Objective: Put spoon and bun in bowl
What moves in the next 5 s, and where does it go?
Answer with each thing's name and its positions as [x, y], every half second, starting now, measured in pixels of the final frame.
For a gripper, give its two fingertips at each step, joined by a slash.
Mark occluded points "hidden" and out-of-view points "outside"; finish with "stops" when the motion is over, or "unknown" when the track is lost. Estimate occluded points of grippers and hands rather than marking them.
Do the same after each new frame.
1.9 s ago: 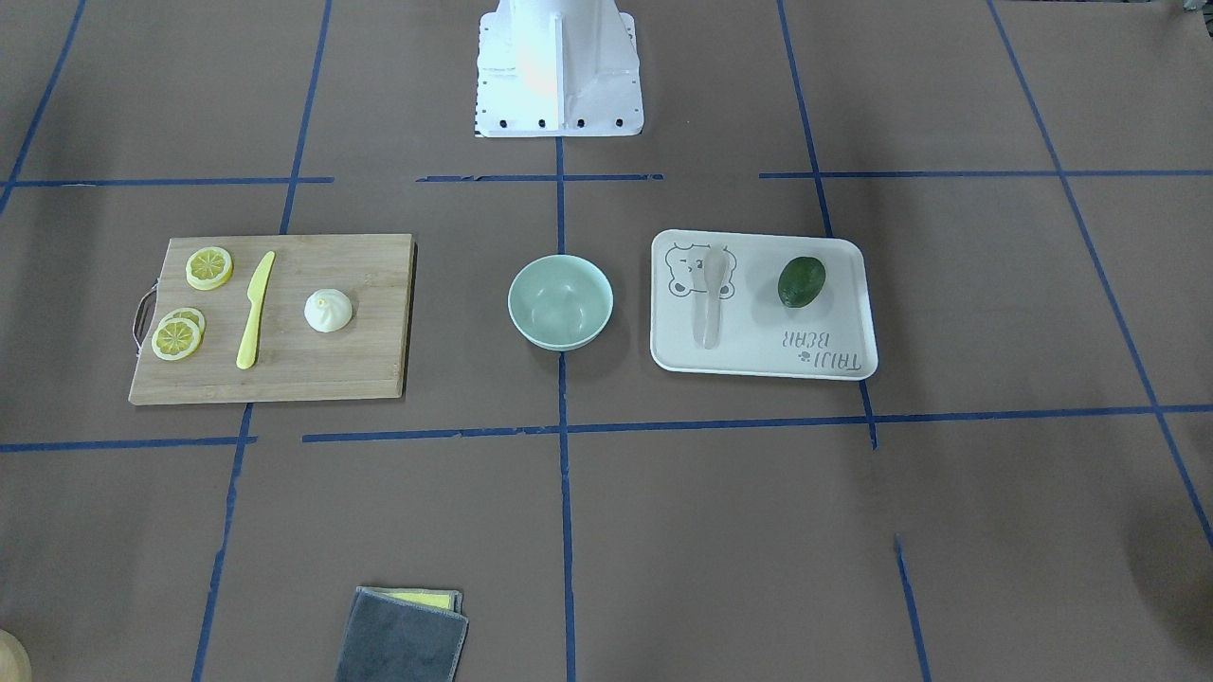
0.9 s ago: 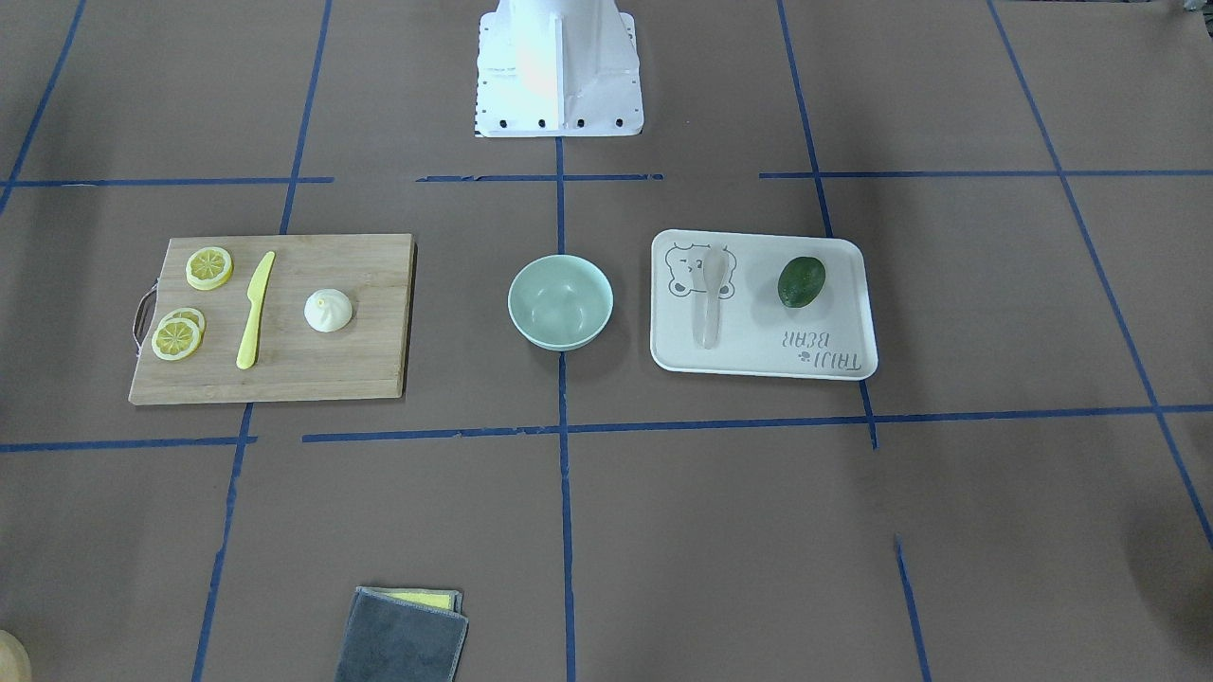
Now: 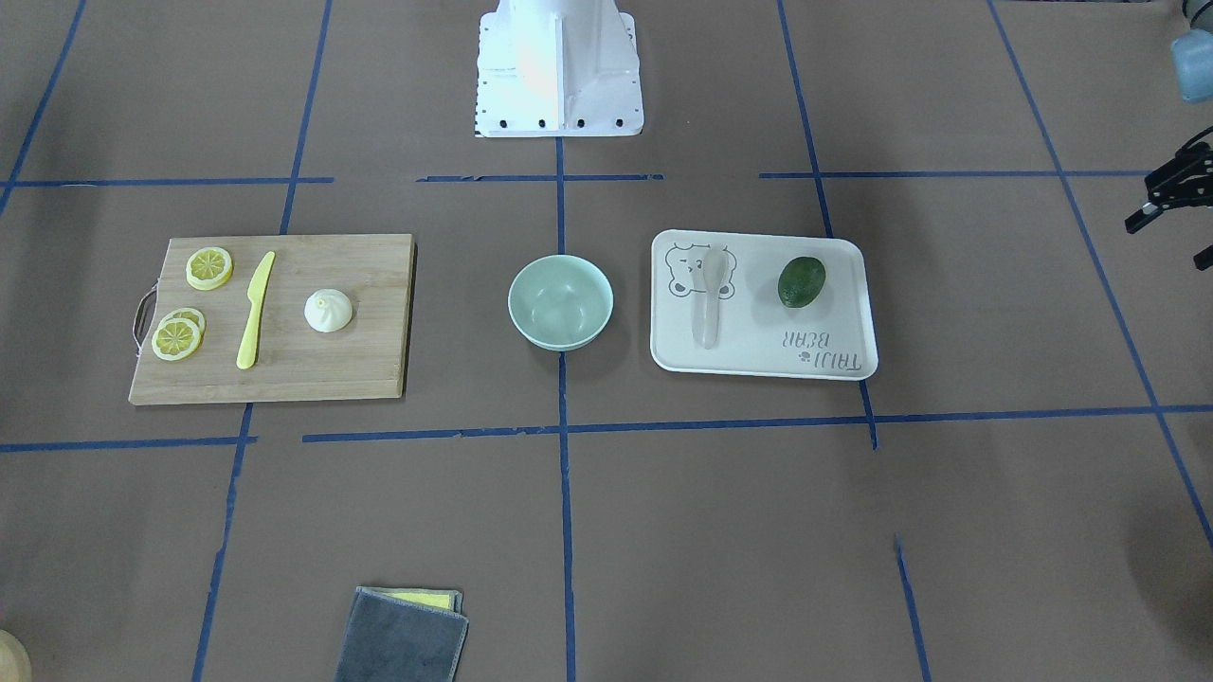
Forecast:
pale white spoon: [711, 294] [711, 294] [711, 294] [711, 294] [711, 294] [710, 295] [709, 295] [682, 292] [631, 286] [596, 295] [571, 312]
robot's left gripper: [1193, 262]/[1129, 229] [1008, 290]/[950, 254] [807, 302]/[748, 274] [741, 308]/[680, 293] [742, 318]/[689, 305] [731, 315]/[689, 304] [724, 315]/[690, 306] [709, 312]/[699, 309] [655, 302]/[645, 299] [559, 306]/[548, 301] [556, 320]/[527, 307]

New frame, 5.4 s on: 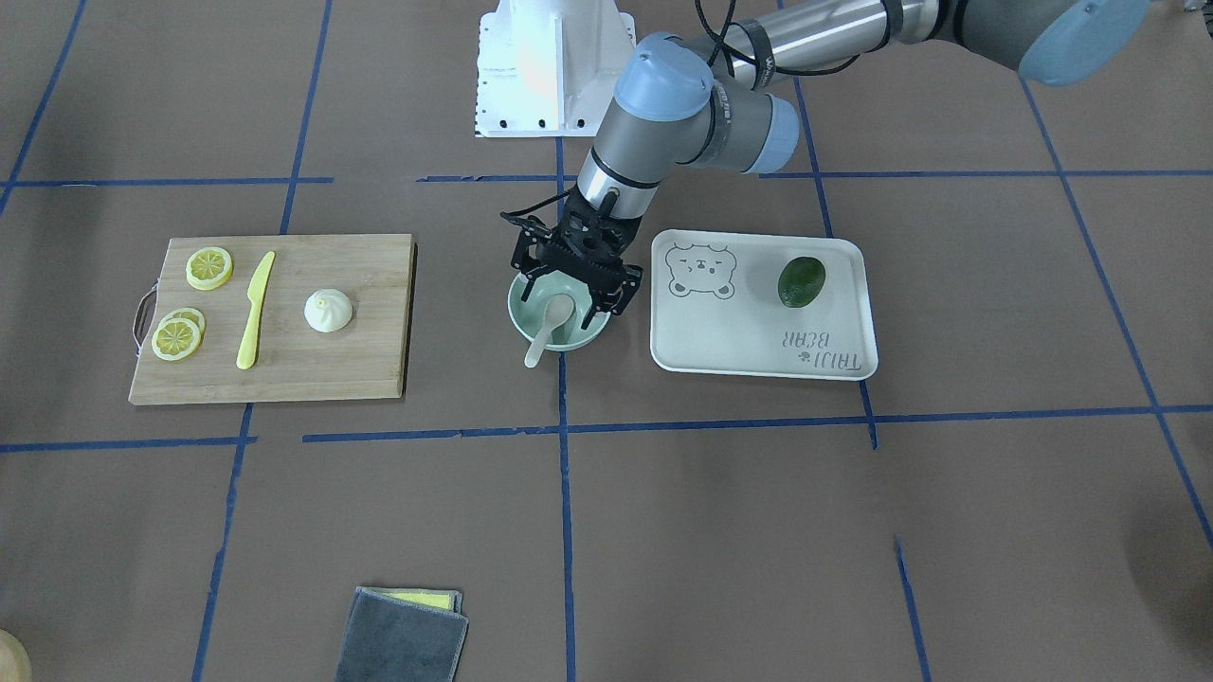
round white bun: [328, 311] [328, 311] [328, 311] [328, 311] [328, 311] [329, 311] [329, 311] [368, 301] [441, 283] [504, 273] [549, 280]
robot's left gripper: [583, 324]/[529, 299] [758, 385]/[698, 365] [902, 364]/[837, 344] [1005, 348]/[933, 317] [1019, 330]/[943, 296] stops
robot's right gripper: outside [58, 265]/outside [287, 291]/[225, 297] [351, 291]/[288, 293] [351, 300]/[291, 300] [352, 305]/[296, 306] [342, 309]/[311, 310] [341, 302]/[324, 303] [413, 277]/[392, 276] [534, 269]/[511, 266] [566, 280]/[535, 276]

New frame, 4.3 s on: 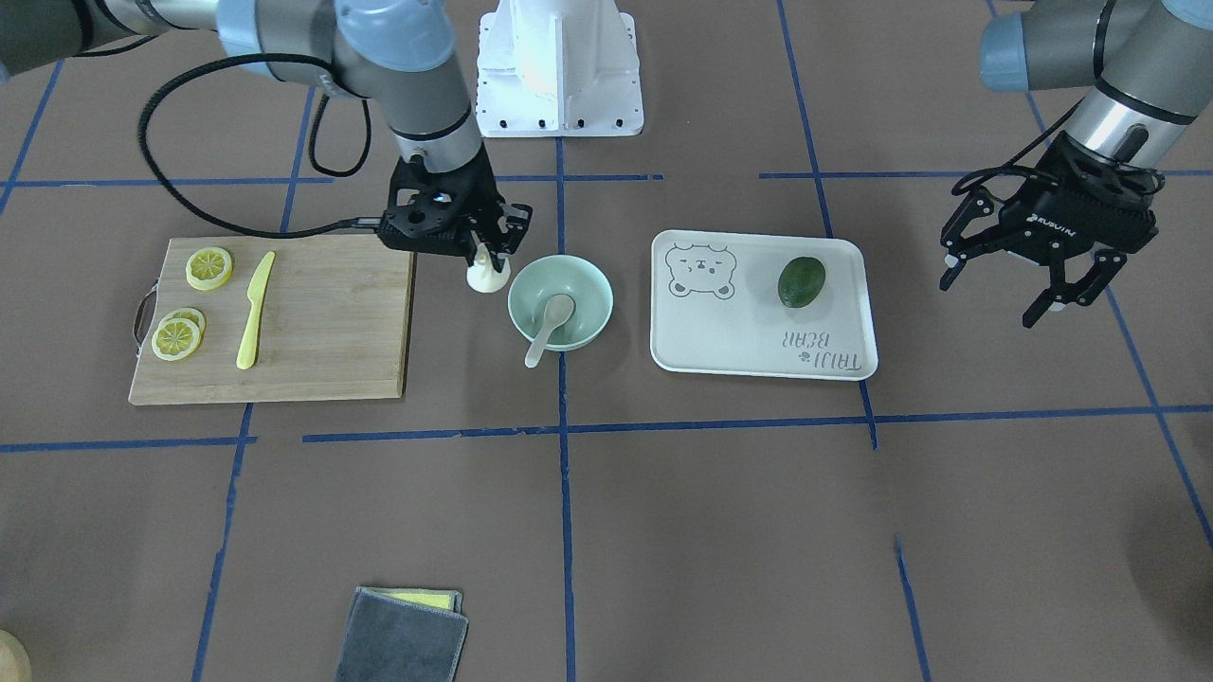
round white bun: [487, 271] [532, 278] [573, 284] stops
robot's left gripper: [1022, 321]/[946, 288] [1022, 321]/[946, 288] [1022, 321]/[946, 287] [1103, 326]/[1022, 293] outside outside outside outside outside outside outside
robot's right gripper: [497, 266]/[476, 264] [562, 277]/[533, 274] [576, 279]/[529, 274] [476, 271]/[407, 265] [177, 260]/[97, 264] outside outside outside outside outside outside

